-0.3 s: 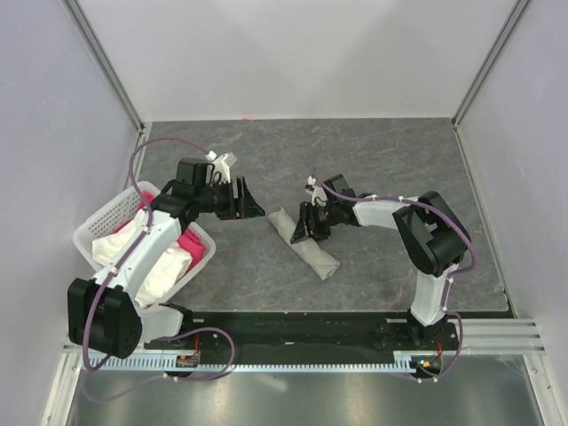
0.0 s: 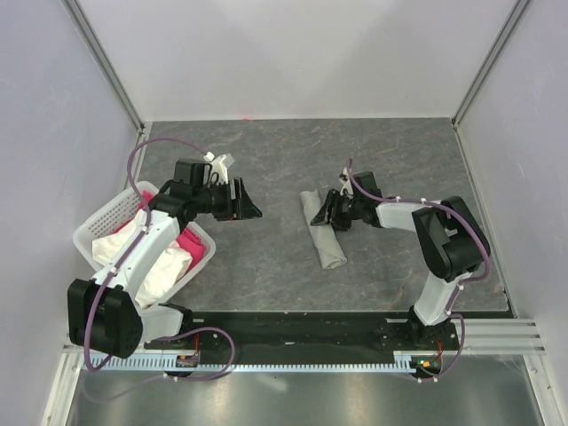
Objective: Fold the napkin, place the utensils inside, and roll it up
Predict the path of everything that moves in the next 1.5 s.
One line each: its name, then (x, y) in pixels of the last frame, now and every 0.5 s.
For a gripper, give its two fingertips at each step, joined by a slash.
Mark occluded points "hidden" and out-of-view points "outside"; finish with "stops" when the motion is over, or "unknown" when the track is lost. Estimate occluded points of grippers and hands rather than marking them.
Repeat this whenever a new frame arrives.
rolled grey napkin: (322, 231) (334, 218) stops
robot's left gripper: (247, 215)/(261, 214) (243, 215)/(257, 214) (236, 210)/(254, 210) (200, 201)/(227, 206)
robot's right gripper: (313, 223)/(322, 227) (323, 205)/(339, 213) (335, 199)/(357, 204) (357, 192)/(384, 187)

